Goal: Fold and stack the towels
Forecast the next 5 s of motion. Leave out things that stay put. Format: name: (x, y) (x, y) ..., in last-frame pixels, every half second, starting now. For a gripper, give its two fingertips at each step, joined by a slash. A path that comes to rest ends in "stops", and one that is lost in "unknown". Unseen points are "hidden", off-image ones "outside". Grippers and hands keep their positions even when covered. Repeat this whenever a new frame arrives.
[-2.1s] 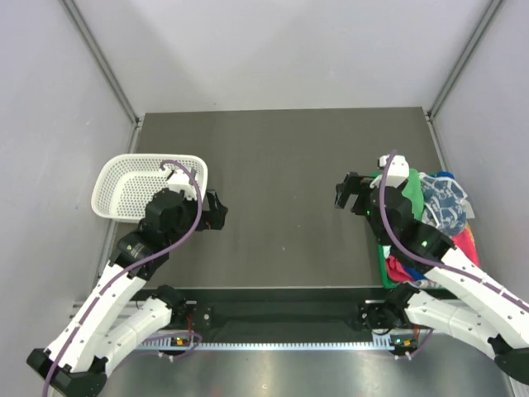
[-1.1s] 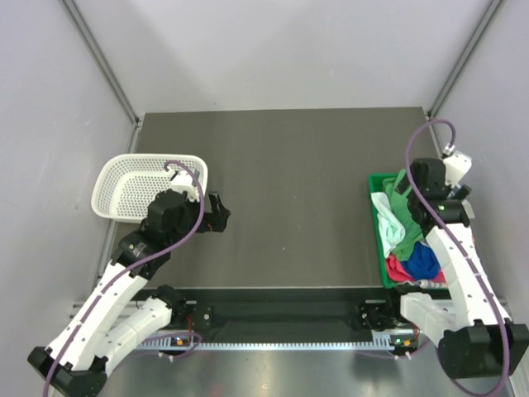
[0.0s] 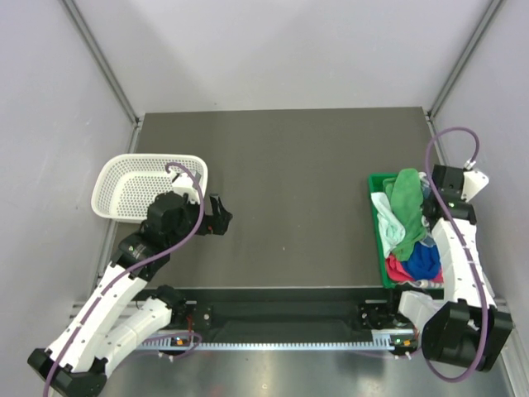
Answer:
blue patterned towel: (441, 208) (398, 192) (337, 170) (290, 175) (278, 221) (280, 221) (279, 221) (280, 221) (280, 221) (279, 218) (284, 213)
robot's left gripper: (203, 212)/(231, 215) (203, 212)/(231, 215) (202, 211)/(230, 212) (198, 201)/(226, 197) (222, 225)/(240, 219) (248, 198)/(263, 194) (259, 194)/(271, 191) (265, 193)/(265, 193) (265, 193)/(265, 193) (263, 183)/(263, 183) (253, 158)/(253, 158)
robot's right gripper: (438, 212)/(438, 212) (472, 128)/(472, 128) (391, 65)/(391, 65) (303, 198)/(303, 198) (306, 241)/(321, 239) (293, 235)/(303, 234) (278, 242)/(287, 239) (268, 249)/(279, 245) (270, 255)/(277, 252) (288, 239)/(288, 238) (318, 210)/(318, 210)

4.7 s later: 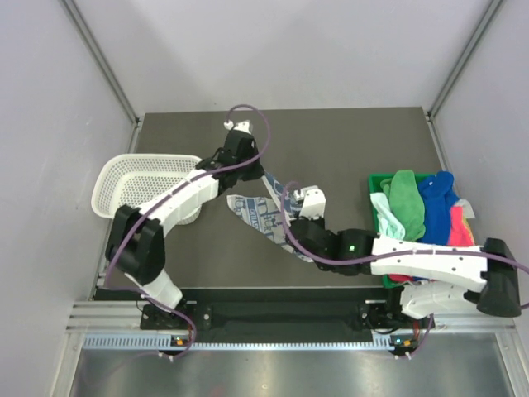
blue patterned towel: (276, 216) (286, 210) (291, 196) (292, 194) (291, 195) (289, 199) (286, 202) (284, 206) (284, 209) stops
robot's left gripper: (262, 171)/(262, 171) (249, 157)/(249, 157) (234, 146)/(234, 146) (222, 135)/(222, 135) (248, 122)/(248, 122) (249, 109)/(249, 109) (253, 152)/(253, 152) (251, 184)/(251, 184) (251, 201)/(251, 201) (249, 208)/(249, 208) (247, 221)/(247, 221)
robot's right gripper: (296, 228)/(297, 228) (327, 197)/(327, 197) (343, 169)/(343, 169) (344, 147)/(344, 147) (340, 127)/(340, 127) (325, 113)/(325, 113) (322, 155)/(322, 155) (319, 194)/(319, 194) (319, 206)/(319, 206) (318, 215)/(319, 215) (317, 224)/(317, 224)

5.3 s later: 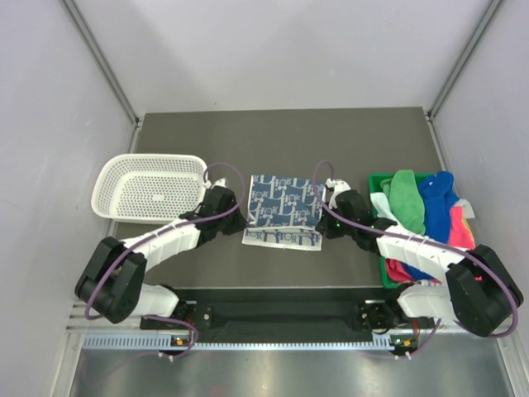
blue patterned towel: (284, 213) (285, 215) (284, 215) (283, 218) (282, 223) stops
robot's left gripper: (247, 225)/(247, 225) (244, 232)/(247, 231) (237, 231)/(245, 228) (238, 240)/(245, 238) (244, 242)/(244, 242) (234, 260)/(240, 258) (253, 233)/(255, 233) (274, 249)/(275, 249) (277, 248)/(278, 248) (278, 241)/(283, 241) (250, 193)/(257, 191)
robot's right gripper: (317, 228)/(317, 228) (317, 237)/(322, 236) (317, 238)/(326, 236) (315, 246)/(322, 246) (321, 248)/(321, 248) (322, 254)/(329, 253) (319, 211)/(326, 211) (316, 200)/(323, 200) (323, 198)/(323, 198) (323, 194)/(328, 194) (326, 187)/(333, 188)

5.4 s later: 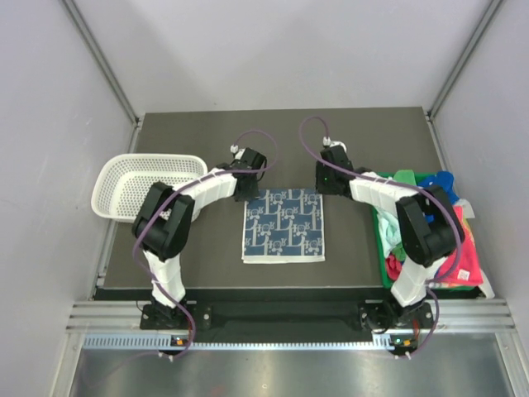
blue patterned towel: (283, 227) (283, 226) (282, 224) (282, 224) (282, 224) (282, 224) (282, 223) (281, 216) (282, 219) (281, 227) (280, 230)
robot's left gripper: (245, 199)/(252, 198) (243, 198)/(252, 197) (239, 196)/(250, 194) (239, 195)/(249, 193) (239, 193)/(249, 191) (244, 190)/(250, 189) (248, 189)/(248, 189) (248, 181)/(248, 181) (245, 191)/(245, 191) (241, 211)/(241, 211) (241, 221)/(241, 221)
robot's right gripper: (316, 189)/(324, 189) (315, 191)/(323, 191) (316, 191)/(321, 191) (316, 190)/(319, 190) (316, 190)/(319, 190) (316, 190)/(319, 190) (316, 189)/(317, 189) (319, 183)/(320, 183) (323, 195)/(323, 195) (319, 218)/(319, 218) (319, 230)/(321, 230)

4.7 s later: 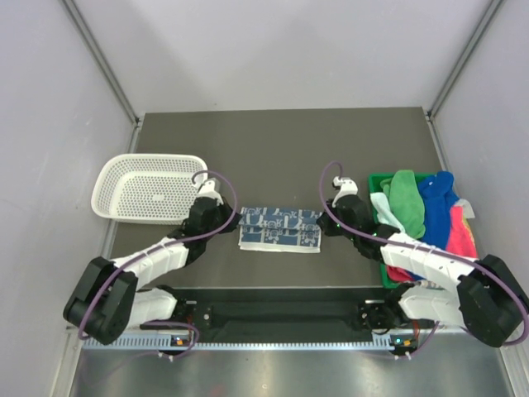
blue patterned towel: (280, 230) (280, 230) (279, 231) (279, 232) (280, 232) (283, 232) (284, 231) (285, 230) (255, 211) (215, 187) (200, 179)
robot's left gripper: (240, 216)/(240, 216) (237, 227)/(243, 226) (234, 219)/(241, 217) (245, 240)/(248, 239) (235, 232)/(250, 229) (234, 235)/(254, 230) (247, 231)/(263, 227) (259, 229)/(259, 229) (226, 199)/(226, 199) (182, 177)/(182, 177) (163, 178)/(163, 178)
robot's right gripper: (318, 220)/(319, 220) (317, 234)/(323, 233) (319, 233)/(327, 233) (315, 245)/(320, 245) (316, 244)/(321, 245) (321, 243)/(327, 244) (326, 242)/(332, 242) (326, 238)/(332, 239) (324, 218)/(331, 218) (324, 223)/(330, 223) (319, 227)/(325, 227)

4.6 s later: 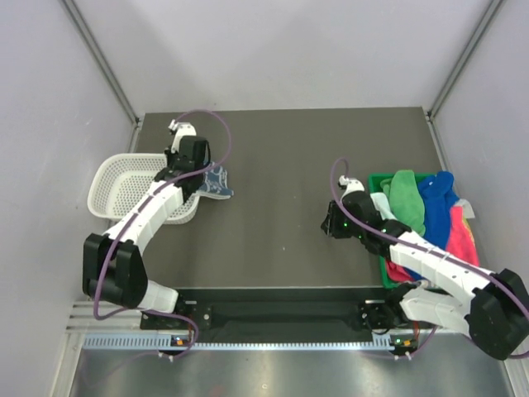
blue patterned towel: (205, 180) (199, 179) (179, 179) (166, 180) (158, 183) (154, 184) stops
green towel: (405, 210) (405, 210) (405, 210) (405, 210) (405, 210) (405, 210) (405, 210) (405, 210) (404, 212) (408, 199) (405, 181)
robot's left gripper: (172, 171)/(172, 171) (158, 177)/(158, 177) (144, 184)/(144, 184) (139, 189)/(139, 189) (120, 180)/(135, 179) (118, 177)/(142, 167) (214, 177)/(243, 174) (263, 209)/(291, 218) (257, 218)/(283, 230) (255, 222)/(280, 233) (246, 211)/(272, 220)
robot's right gripper: (323, 225)/(329, 225) (317, 226)/(323, 226) (313, 227)/(318, 226) (313, 228)/(318, 228) (313, 229)/(318, 228) (312, 227)/(318, 227) (332, 202)/(340, 203) (393, 194)/(403, 199) (400, 201)/(411, 207) (406, 203)/(406, 203) (431, 143)/(431, 143)

